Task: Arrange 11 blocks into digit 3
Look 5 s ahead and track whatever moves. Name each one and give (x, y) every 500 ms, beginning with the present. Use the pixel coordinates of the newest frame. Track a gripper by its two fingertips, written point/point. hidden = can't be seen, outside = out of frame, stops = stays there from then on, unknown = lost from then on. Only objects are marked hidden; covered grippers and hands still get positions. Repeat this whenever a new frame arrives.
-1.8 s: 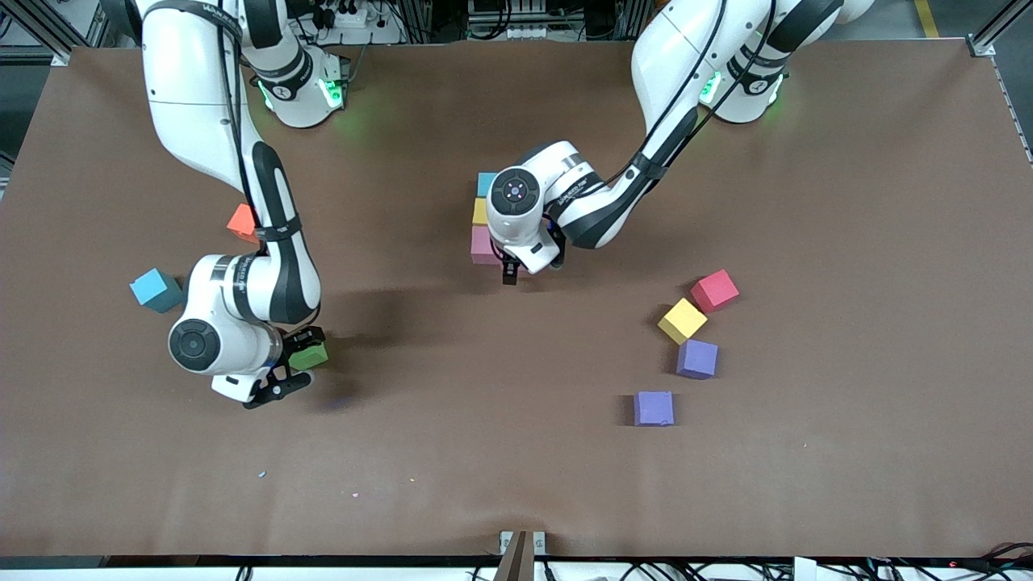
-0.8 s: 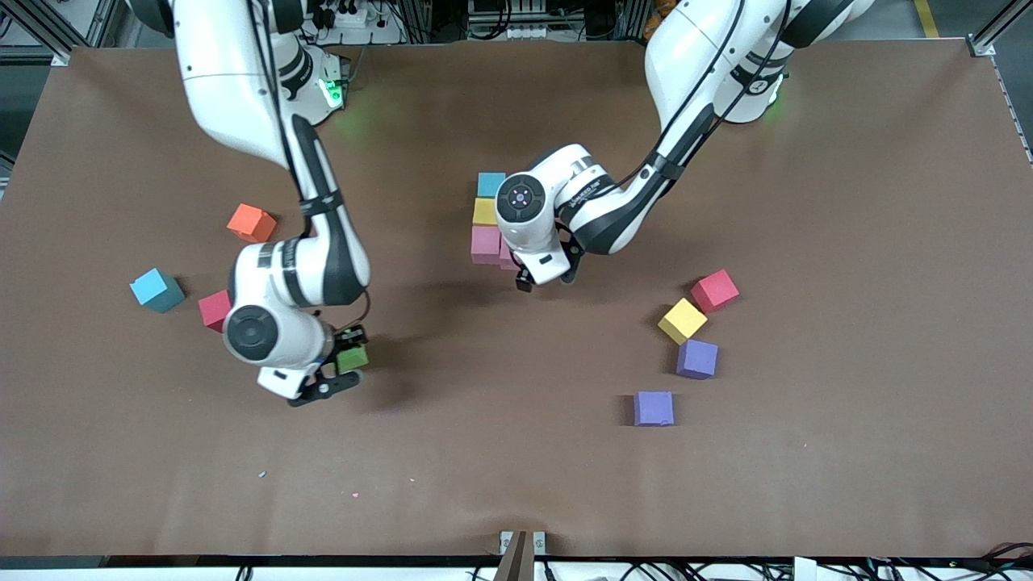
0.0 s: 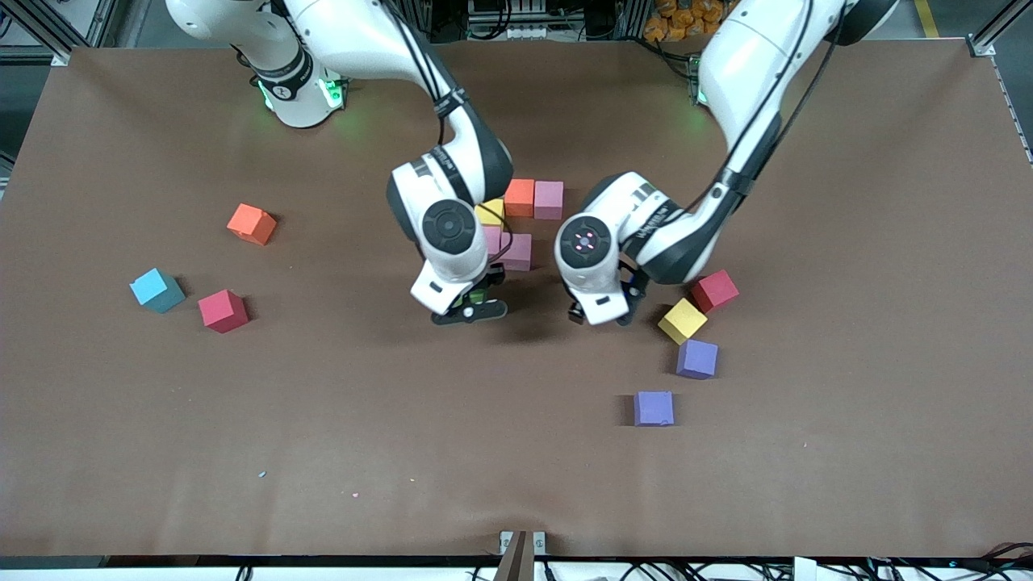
yellow block: (681, 321) (681, 321) (681, 321) (681, 321) (681, 321) (681, 321) (680, 321) (659, 315) (610, 293) (575, 275) (558, 264)
robot's left gripper: (585, 311)/(602, 272) (637, 323)/(659, 284) (677, 333)/(703, 297) (680, 333)/(708, 301) (672, 338)/(700, 306) (669, 336)/(695, 307) (672, 332)/(688, 313) (653, 329)/(664, 307) (608, 307)/(614, 283) (565, 280)/(567, 257) (560, 269)/(561, 246)
robot's right gripper: (455, 290)/(483, 286) (465, 282)/(492, 281) (473, 273)/(500, 274) (471, 274)/(497, 276) (471, 274)/(497, 276) (465, 272)/(503, 274) (460, 274)/(503, 277) (402, 301)/(447, 304) (298, 337)/(343, 333) (231, 346)/(275, 337) (205, 347)/(248, 334)

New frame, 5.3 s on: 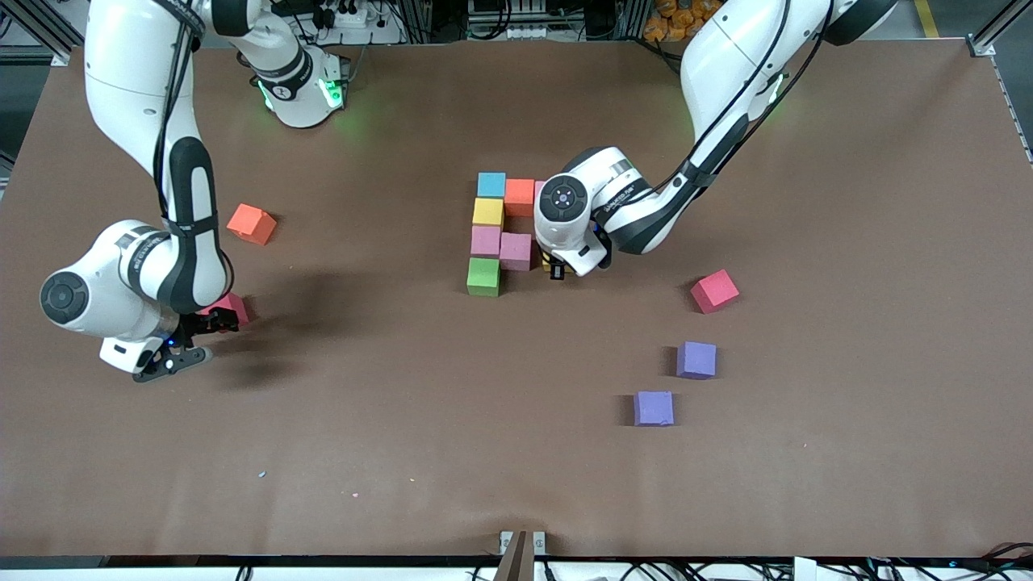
red block: (223, 310) (223, 310) (226, 311) (228, 311) (233, 314) (253, 322) (291, 328) (319, 328) (337, 329) (341, 330) (345, 332)
robot's right gripper: (191, 342)/(232, 327) (199, 329)/(240, 314) (201, 325)/(241, 308) (204, 320)/(242, 300) (214, 316)/(237, 304) (237, 328)/(259, 315) (277, 329)/(300, 318) (305, 332)/(330, 323) (323, 332)/(349, 324) (330, 335)/(356, 328) (330, 336)/(356, 329)

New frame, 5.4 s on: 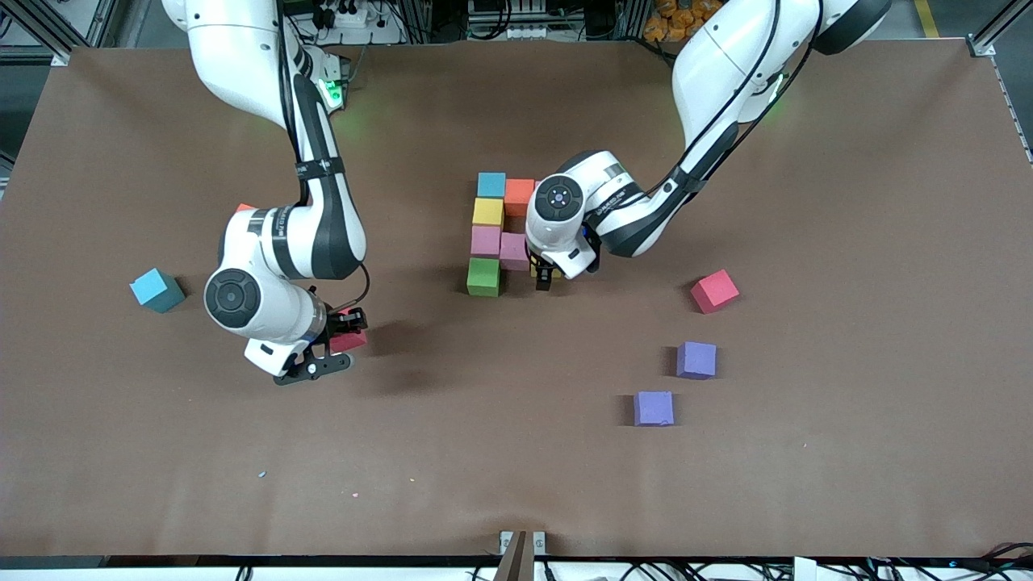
red block: (347, 332) (366, 324) (385, 322) (414, 323) (455, 324) (477, 322) (480, 320) (481, 317) (481, 313) stops
robot's left gripper: (543, 281)/(544, 242) (546, 282)/(550, 242) (558, 280)/(565, 239) (599, 303)/(614, 262) (639, 328)/(675, 301) (665, 334)/(709, 321) (666, 335)/(710, 328) (675, 339)/(721, 339) (678, 342)/(723, 343) (680, 347)/(725, 350) (685, 353)/(730, 357)
robot's right gripper: (331, 335)/(357, 328) (352, 325)/(379, 321) (364, 324)/(391, 322) (398, 323)/(424, 324) (438, 329)/(463, 329) (466, 322)/(490, 322) (470, 317)/(494, 318) (466, 318)/(490, 319) (466, 316)/(490, 318) (469, 309)/(493, 311) (469, 307)/(493, 309)

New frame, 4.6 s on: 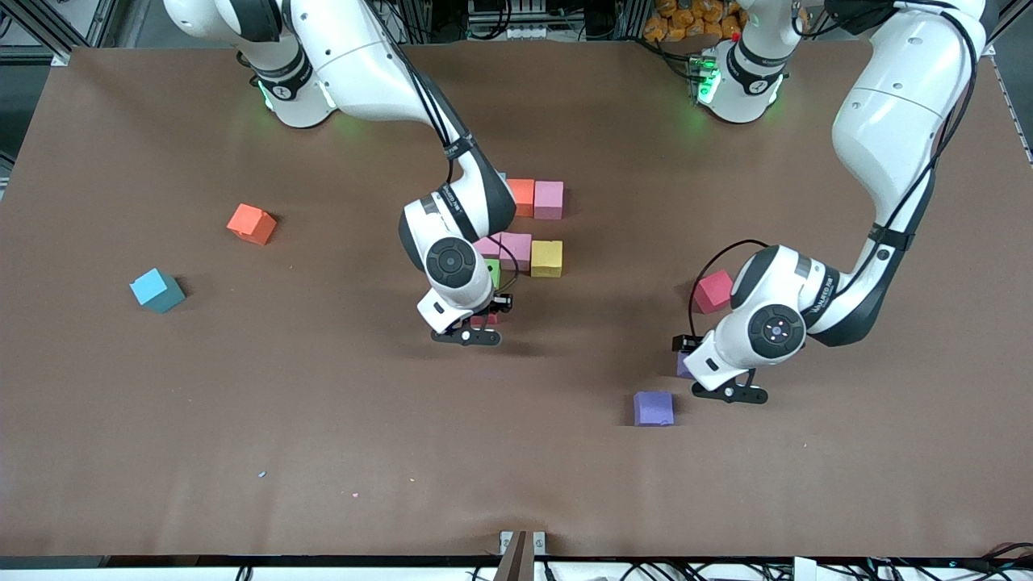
purple block: (696, 358) (696, 358) (696, 359) (701, 361) (671, 352) (627, 336) (577, 320) (555, 317) (533, 314) (522, 311) (512, 309)
robot's left gripper: (686, 350)/(731, 354) (684, 354)/(728, 359) (684, 360)/(725, 364) (695, 364)/(721, 366) (679, 364)/(704, 360) (616, 340)/(636, 324) (574, 329)/(583, 305) (549, 335)/(549, 310) (534, 326)/(533, 302) (520, 319)/(519, 295) (514, 323)/(513, 300)
robot's right gripper: (469, 308)/(493, 309) (466, 306)/(495, 308) (453, 307)/(496, 310) (394, 324)/(440, 327) (345, 340)/(393, 341) (315, 350)/(363, 347) (279, 351)/(327, 343) (228, 329)/(279, 321) (194, 293)/(250, 281) (133, 287)/(189, 276) (90, 272)/(151, 271)

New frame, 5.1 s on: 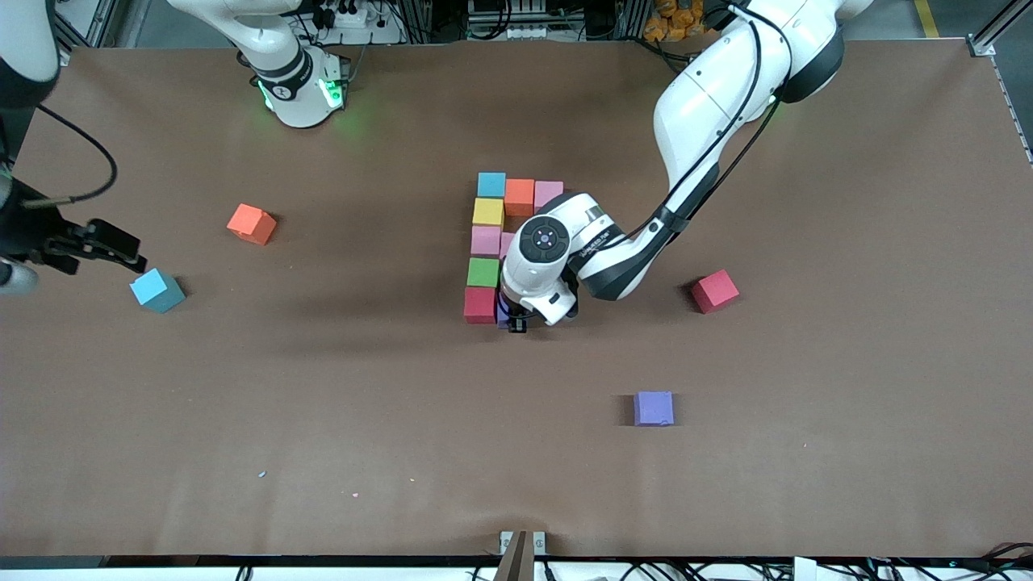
robot's left gripper: (513, 324)/(512, 300) (512, 324)/(511, 301) (511, 323)/(511, 300) (508, 329)/(508, 288) (516, 333)/(518, 291) (556, 365)/(573, 325) (611, 394)/(645, 363) (622, 390)/(668, 377) (638, 397)/(685, 393) (638, 407)/(684, 405) (639, 414)/(684, 414)
robot's right gripper: (78, 268)/(142, 267) (47, 251)/(116, 251) (33, 246)/(100, 251) (47, 234)/(116, 226) (53, 222)/(122, 213) stops

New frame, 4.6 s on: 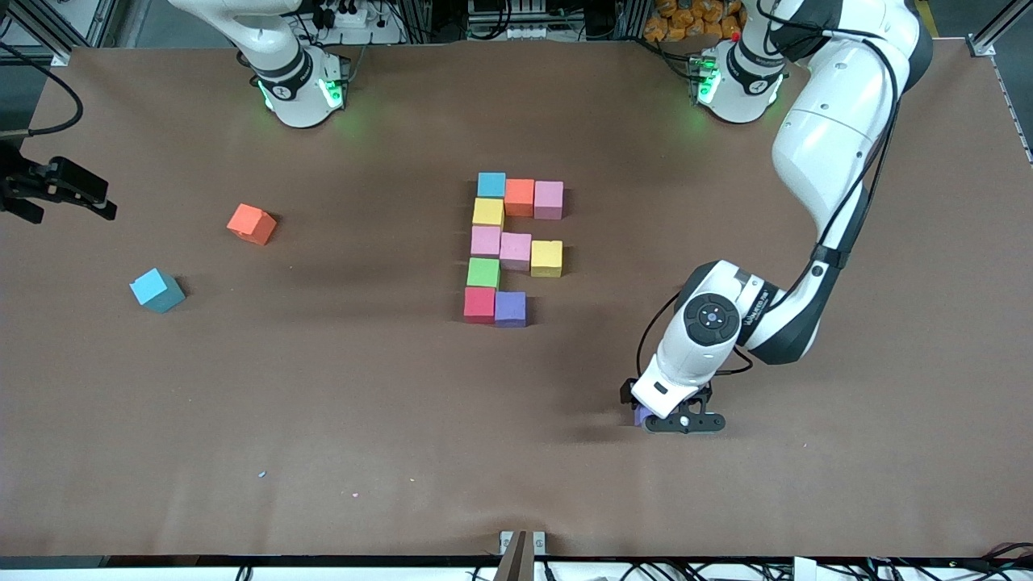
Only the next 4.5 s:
purple block: (654, 408) (654, 408) (654, 408) (630, 394) (592, 365) (562, 335) (548, 317) (544, 312) stops
robot's left gripper: (637, 407)/(683, 406) (639, 415)/(684, 415) (641, 414)/(670, 415) (627, 406)/(653, 397) (583, 374)/(597, 351) (567, 350)/(569, 323) (554, 329)/(555, 303) stops

